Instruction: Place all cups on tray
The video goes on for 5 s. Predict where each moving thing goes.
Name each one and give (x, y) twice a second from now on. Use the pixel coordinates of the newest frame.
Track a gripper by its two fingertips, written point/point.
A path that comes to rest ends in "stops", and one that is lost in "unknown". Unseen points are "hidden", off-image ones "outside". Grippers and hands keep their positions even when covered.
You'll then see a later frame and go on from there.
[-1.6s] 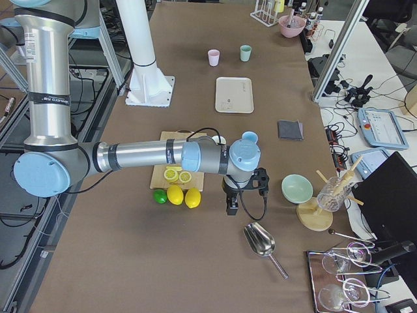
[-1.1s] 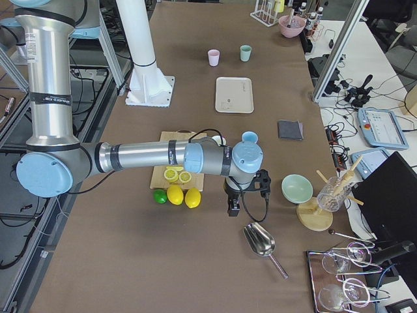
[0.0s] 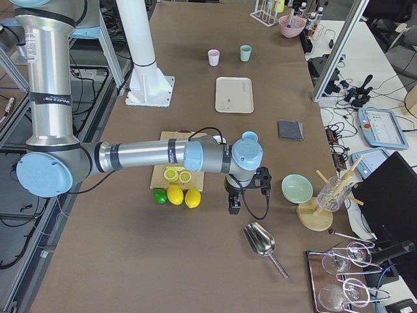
robot's right gripper: (230, 186)/(231, 209) (230, 186)/(231, 209) (230, 185)/(232, 208) (230, 185)/(231, 207) (232, 177)/(234, 199) (238, 159)/(240, 179) (234, 136)/(234, 152) (224, 138)/(224, 153) (218, 143)/(218, 159) (215, 147)/(215, 158) (216, 148)/(216, 149)

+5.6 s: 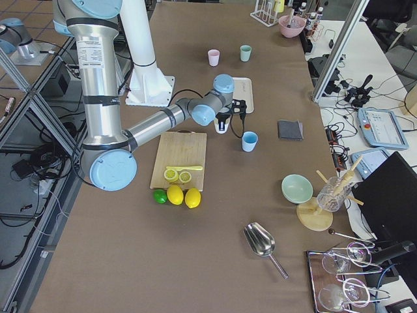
white cup: (222, 124) (223, 113) (224, 101) (225, 94) (225, 95) (226, 96) (228, 97) stops
robot's left gripper: outside (231, 5)/(232, 9) (225, 17)/(226, 20) (219, 27)/(221, 30) (216, 30)/(218, 34) (214, 34)/(215, 38) (212, 36)/(212, 41) (211, 40)/(211, 45) (212, 43)/(212, 47) (213, 46)/(214, 51) (215, 50)/(215, 54)
robot's right gripper: (221, 128)/(221, 128) (221, 104)/(221, 104) (222, 93)/(222, 94) (223, 95)/(223, 96) (224, 97)/(224, 97) (226, 98)/(226, 98) (227, 98)/(227, 98) (229, 99)/(229, 100) (228, 99)/(228, 101) (229, 91)/(227, 102) (234, 86)/(232, 98)

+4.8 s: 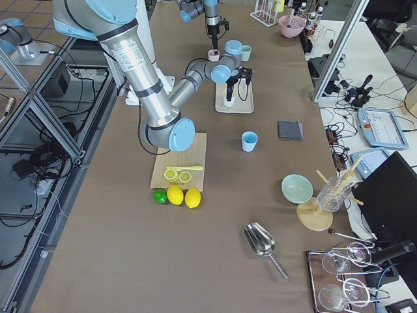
pink cup: (214, 57) (214, 57) (216, 56) (220, 60) (226, 67) (228, 71) (227, 73) (226, 75) (225, 77) stops
robot's left gripper: (215, 50)/(215, 53) (215, 52)/(215, 53) (217, 51)/(217, 51) (224, 53)/(224, 53) (227, 62)/(227, 62) (225, 68)/(225, 68) (225, 69)/(225, 69) (225, 70)/(225, 70) (224, 72)/(224, 73) (224, 73)/(224, 74) (223, 67)/(225, 73)
robot's right gripper: (231, 88)/(229, 100) (237, 85)/(234, 97) (244, 91)/(243, 104) (251, 106)/(251, 119) (254, 127)/(257, 140) (255, 135)/(258, 149) (251, 140)/(254, 153) (248, 142)/(251, 156) (249, 142)/(251, 156) (249, 141)/(252, 155) (249, 145)/(251, 152)

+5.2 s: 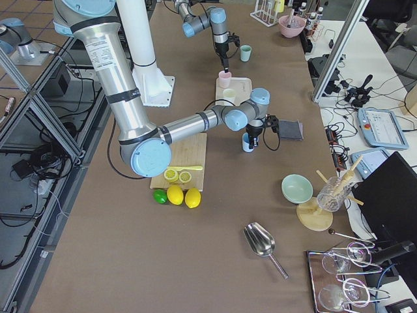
blue cup: (249, 142) (250, 126) (251, 110) (251, 95) (246, 95) (244, 97) stops
robot's left gripper: (223, 65)/(225, 72) (230, 54)/(232, 61) (244, 35)/(245, 42) (253, 26)/(253, 33) (257, 31)/(256, 38) (256, 32)/(255, 39) (252, 33)/(251, 40) (245, 40)/(245, 46) (243, 44)/(242, 50) (243, 48)/(243, 48) (248, 47)/(248, 47)
robot's right gripper: (250, 146)/(251, 149) (252, 137)/(252, 138) (256, 111)/(256, 111) (251, 97)/(251, 97) (246, 98)/(246, 98) (244, 100)/(244, 100) (243, 100)/(243, 103) (246, 89)/(246, 100) (249, 82)/(248, 95) (253, 80)/(252, 93) (256, 94)/(255, 108)

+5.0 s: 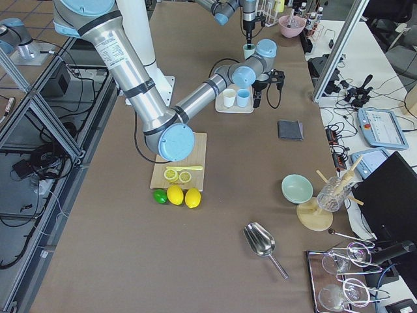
green cup: (249, 52) (246, 61) (244, 70) (242, 77) stops
robot's left gripper: (248, 47)/(248, 47) (247, 50)/(247, 51) (240, 64)/(240, 64) (240, 72)/(240, 73) (240, 74)/(240, 74) (241, 64)/(242, 70) (244, 41)/(245, 48) (254, 11)/(255, 18) outside/(250, 6) outside outside
robot's right gripper: (256, 95)/(255, 110) (259, 117)/(259, 132) (259, 132)/(261, 148) (257, 143)/(259, 160) (254, 147)/(256, 164) (251, 151)/(253, 169) (241, 165)/(243, 185) (229, 186)/(230, 207) (228, 192)/(229, 214) (227, 193)/(228, 215) (229, 191)/(230, 213)

